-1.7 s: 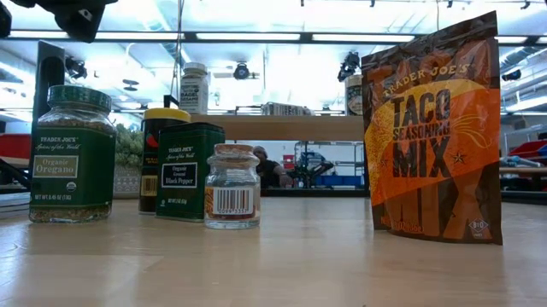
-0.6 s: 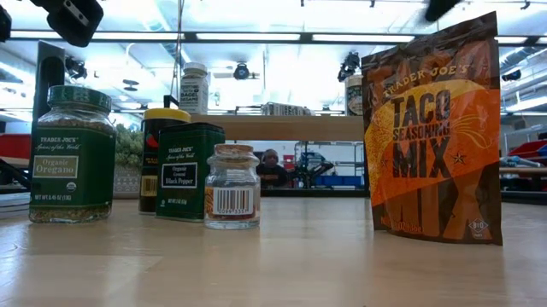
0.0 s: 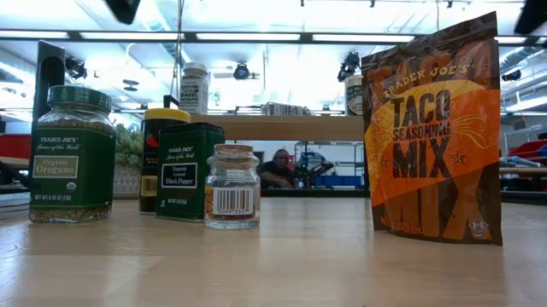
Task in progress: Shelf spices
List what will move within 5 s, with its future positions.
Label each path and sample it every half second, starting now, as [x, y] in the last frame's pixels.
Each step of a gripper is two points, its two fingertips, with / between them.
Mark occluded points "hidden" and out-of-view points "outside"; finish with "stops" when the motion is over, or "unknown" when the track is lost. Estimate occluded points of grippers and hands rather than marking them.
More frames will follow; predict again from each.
robot's left gripper: outside outside [271, 39]/[276, 34] [277, 51]/[286, 45] [291, 82]/[299, 77] [288, 109]/[296, 108] [287, 108]/[296, 106] [288, 107]/[297, 105] [287, 106]/[297, 104] [285, 108]/[294, 106] [288, 106]/[298, 103]
robot's right gripper: [519, 38]/outside [514, 78]/[545, 86] [516, 79]/outside [518, 80]/[545, 86] stops

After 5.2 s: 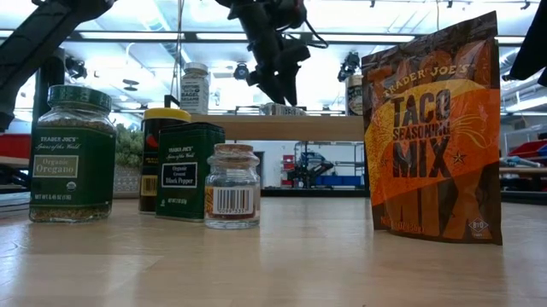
white-capped bagel seasoning jar: [284, 111] [281, 111] [280, 111] [292, 109] [296, 108] [296, 108] [329, 101] [328, 166] stops
robot's left gripper: [283, 108]/[293, 106] [280, 114]/[290, 112] [280, 115]/[287, 113] [289, 99]/[296, 95] [295, 90]/[299, 88] [280, 107]/[284, 107] [297, 106]/[299, 104] [303, 101]/[305, 100] outside outside outside
robot's right gripper: [515, 79]/[544, 85] [515, 79]/[544, 86] [515, 79]/[544, 86] [515, 79]/[544, 86] [516, 79]/[544, 86] [516, 78]/[544, 87] [516, 78]/[545, 87] [516, 78]/[545, 87] [516, 78]/[545, 87] [499, 72]/[521, 82] [450, 88]/[463, 84]

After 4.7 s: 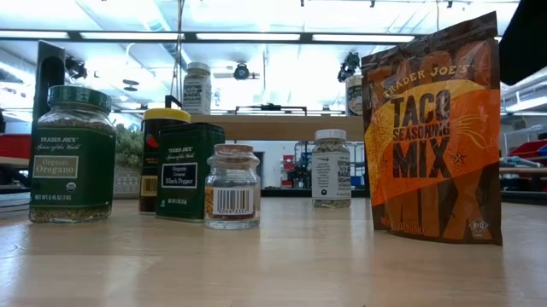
robot's left gripper: outside [193, 13]/[190, 5] [183, 20]/[179, 12] [176, 28]/[171, 20] [172, 24]/[167, 15] [172, 27]/[167, 18] [172, 27]/[167, 18] [171, 33]/[165, 25] stops
robot's right gripper: [486, 80]/[502, 84] [425, 73]/[425, 70] [358, 54]/[347, 66] [351, 77]/[328, 85] [338, 93]/[315, 96] [327, 95]/[309, 99] [342, 111]/[308, 115] [346, 143]/[312, 141] [353, 151]/[321, 151] [349, 159]/[319, 157] [351, 158]/[318, 157]

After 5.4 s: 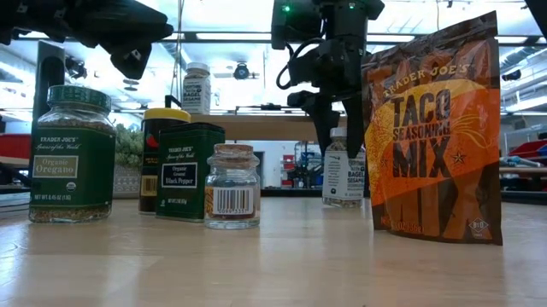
white-capped bagel seasoning jar: [344, 168] [348, 159] [314, 86] [327, 77] [334, 76] [337, 81] [341, 87] stops
robot's right gripper: [348, 157]/[326, 157] [351, 147]/[330, 146] [312, 72]/[302, 78] [323, 66]/[317, 72] [328, 65]/[324, 71] [334, 75]/[330, 82] [335, 77]/[331, 85] [335, 80]/[332, 86] [335, 79]/[332, 86] [336, 78]/[331, 87] [330, 63]/[323, 70]

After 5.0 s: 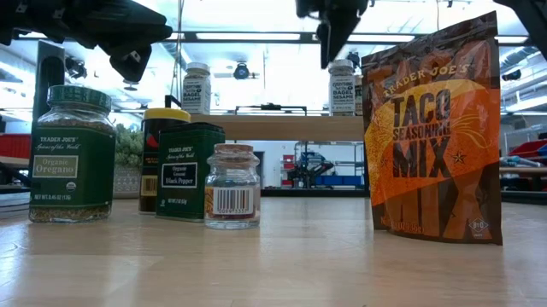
white-capped bagel seasoning jar: [342, 89] [342, 89] [342, 89] [342, 89] [342, 89] [342, 89] [342, 89] [342, 89] [342, 89] [333, 88] [316, 87]
robot's left gripper: [170, 32]/[165, 23] [170, 31]/[164, 22] [170, 31]/[164, 22] [170, 30]/[165, 21] [171, 30]/[165, 22] [159, 25]/[154, 18] [134, 13]/[127, 5] [137, 34]/[130, 27] [131, 27]/[123, 19] [128, 20]/[120, 12] [127, 18]/[118, 9]
robot's right gripper: [330, 63]/[323, 70] outside outside [378, 13]/[373, 48] [370, 35]/[368, 71] [359, 41]/[366, 68] [358, 47]/[364, 66] [356, 55]/[357, 56] [380, 63]/[380, 63] [357, 101]/[357, 101] [327, 112]/[327, 112]

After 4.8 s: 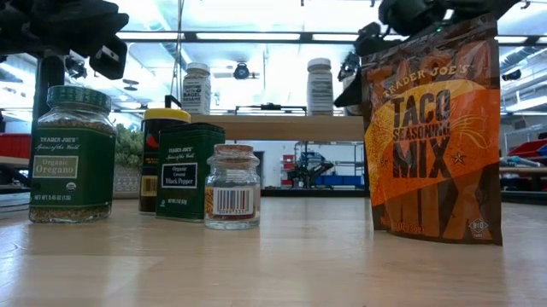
white-capped bagel seasoning jar: [320, 88] [311, 86] [307, 87] [282, 90] [279, 92] [267, 94] [252, 95] [248, 96] [242, 96] [233, 98] [225, 99]
robot's left gripper: [127, 19]/[118, 10] [127, 18]/[118, 9] [127, 16]/[118, 7] [127, 15]/[118, 7] [127, 15]/[118, 7] [127, 15]/[118, 6] [127, 14]/[118, 5] [127, 14]/[118, 5] [127, 14]/[118, 5] [127, 11]/[118, 2] [125, 7]/outside
robot's right gripper: [334, 107]/[334, 107] [325, 109]/[325, 109] [319, 99]/[319, 99] [288, 101]/[288, 101] [291, 100]/[291, 100] [277, 94]/[277, 94] [258, 95]/[258, 95] [263, 102]/[263, 102] [252, 91]/[252, 91] [235, 106]/[235, 106] [242, 104]/[242, 104]

